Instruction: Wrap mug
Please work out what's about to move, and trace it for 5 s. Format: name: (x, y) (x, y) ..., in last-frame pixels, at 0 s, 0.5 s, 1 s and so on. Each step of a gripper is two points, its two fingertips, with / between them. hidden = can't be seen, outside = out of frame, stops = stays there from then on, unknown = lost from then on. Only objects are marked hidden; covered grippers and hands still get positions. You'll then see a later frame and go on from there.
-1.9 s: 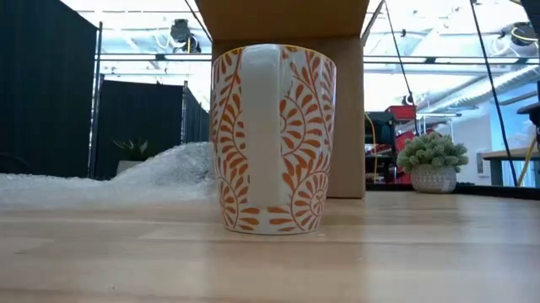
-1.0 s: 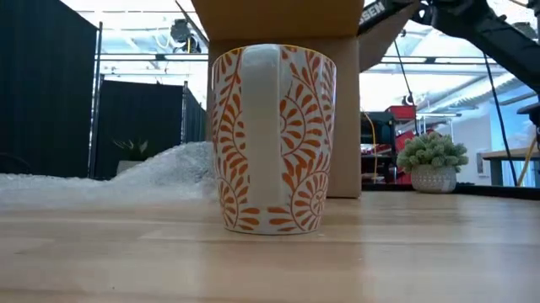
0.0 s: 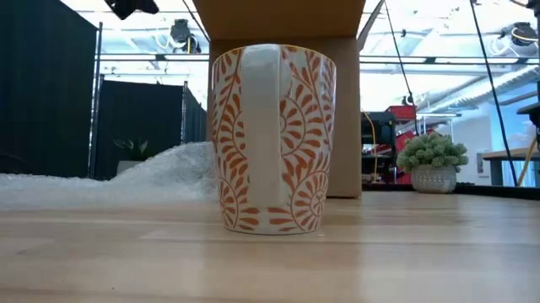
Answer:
orange patterned white mug: (273, 138) (273, 138) (273, 138) (273, 138) (387, 120) (487, 121) (497, 149) (499, 163) stops
left gripper: (155, 13)/(159, 9) (127, 24)/(132, 19) (114, 72)/(119, 68) (108, 113)/(114, 109) (111, 114)/(117, 110) (114, 114)/(120, 110) (115, 114)/(121, 110) (115, 116)/(121, 112) (114, 133)/(122, 130) (121, 163)/(138, 161) (110, 180)/(121, 174)
right gripper: outside outside (294, 16)/(333, 11) (317, 120)/(283, 72) (420, 111)/(390, 72) (508, 120)/(486, 89) (512, 146)/(497, 121) (500, 136)/(497, 117) (433, 43)/(470, 35) (354, 29)/(409, 53) (299, 13)/(325, 7)

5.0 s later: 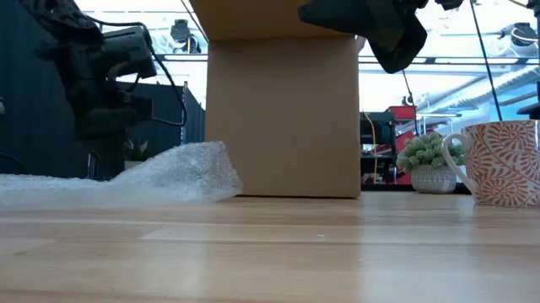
bubble wrap sheet: (131, 182) (132, 181) (131, 181) (138, 179) (138, 181) (139, 183) (140, 184) (141, 181) (142, 178) (145, 147) (155, 124)
left gripper: (110, 180)/(121, 174) (112, 187)/(121, 183) (108, 186)/(116, 183) (123, 173)/(129, 171) (119, 178)/(125, 175) (114, 182)/(121, 179) (111, 185)/(119, 182) (116, 180)/(123, 176) (124, 169)/(130, 165) (130, 86)/(139, 82) (130, 57)/(144, 52)
right gripper: (299, 13)/(325, 7) (305, 25)/(325, 17) (310, 40)/(346, 4) (313, 48)/(346, 0) (315, 54)/(338, 4) (317, 60)/(331, 8) (319, 65)/(325, 11) outside outside outside outside

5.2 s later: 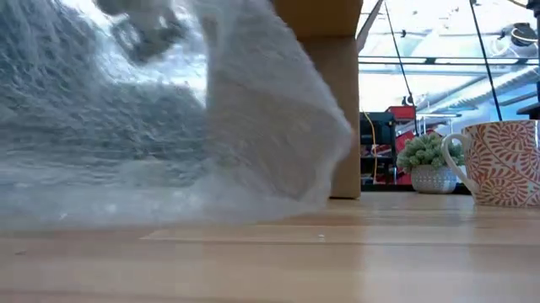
bubble wrap sheet: (160, 120) (172, 121) (182, 124) (199, 146) (261, 206) (256, 205) (246, 193) (241, 173) (249, 168) stops
left gripper: (135, 61)/(152, 55) (186, 40)/(199, 33) (219, 29)/(229, 21) (190, 52)/(202, 42) outside outside (70, 154)/(84, 146) (29, 173)/(49, 164) (46, 186)/(72, 177) stops
right gripper: outside outside (242, 38)/(251, 18) (232, 55)/(240, 38) outside outside (400, 215)/(379, 204) (505, 242)/(474, 231) outside outside (484, 100)/(498, 94)

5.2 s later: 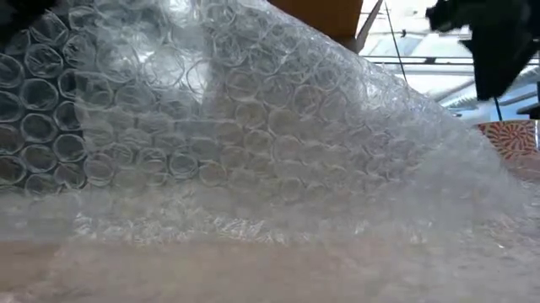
orange patterned white mug: (499, 163) (482, 135) (464, 107) (343, 66) (253, 113) (234, 146) stops
bubble wrap sheet: (249, 168) (245, 171) (241, 174) (239, 188) (240, 192) (240, 192) (243, 190) (248, 187) (262, 212) (270, 229) (270, 227)
left gripper: (46, 187)/(72, 178) (39, 187)/(62, 180) (31, 187)/(53, 181) (14, 181)/(32, 176) (13, 177)/(30, 173) (13, 177)/(30, 173) (26, 179)/(46, 175) (50, 184)/(78, 180) (73, 191)/(102, 183) (84, 195)/(115, 185) (88, 191)/(118, 180)
right gripper: (484, 100)/(498, 94) (473, 93)/(479, 80) (461, 86)/(459, 66) (342, 54)/(337, 31) (259, 102)/(254, 76) (234, 122)/(240, 96) outside outside outside outside outside

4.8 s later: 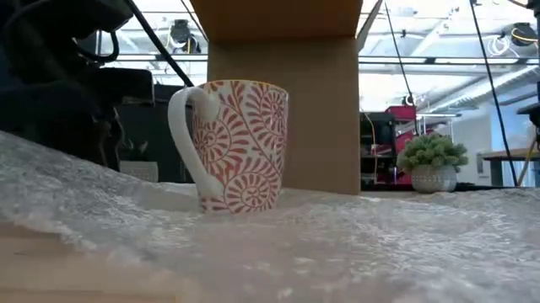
bubble wrap sheet: (270, 229) (270, 224) (240, 160) (179, 139) (177, 141) (173, 145) (170, 146) (173, 141) (175, 135) stops
left gripper: (84, 195)/(116, 185) (93, 185)/(120, 173) (91, 187)/(111, 183) (76, 173)/(101, 164) (63, 80)/(84, 67) (160, 27)/(168, 21) (152, 72)/(168, 59) (134, 72)/(151, 57) (117, 72)/(133, 55) (129, 75)/(149, 59) (161, 81)/(185, 66)
right gripper: outside outside (337, 46)/(325, 25) (190, 38)/(211, 42) (181, 55)/(207, 55) (180, 64)/(202, 71) (240, 55)/(229, 38) (244, 79)/(243, 66) (247, 104)/(256, 94) (251, 109)/(264, 101) (256, 100)/(268, 94)

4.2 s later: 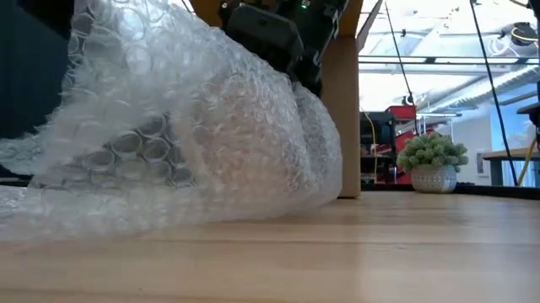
orange patterned white mug: (235, 147) (236, 147) (238, 147) (240, 146) (241, 146) (242, 146) (243, 146) stops
bubble wrap sheet: (175, 133) (176, 136) (177, 139) (177, 141) (181, 147) (185, 147) (186, 146) (192, 144) (198, 140) (199, 138) (200, 135)
left gripper: (110, 72)/(127, 55) (142, 77)/(163, 62) (174, 83)/(200, 69) (207, 88)/(236, 76) (204, 86)/(233, 75) (210, 61)/(228, 53) (154, 66)/(167, 59) (132, 70)/(149, 59) (143, 68)/(165, 56) (154, 72)/(172, 60) (168, 77)/(185, 65)
right gripper: (249, 114)/(262, 105) (253, 105)/(266, 98) (257, 97)/(270, 91) (262, 88)/(274, 84) (251, 97)/(266, 94) (252, 110)/(267, 106) (253, 114)/(268, 109) (253, 114)/(268, 109) (271, 98)/(286, 93) (270, 88)/(286, 83) (254, 98)/(273, 94)

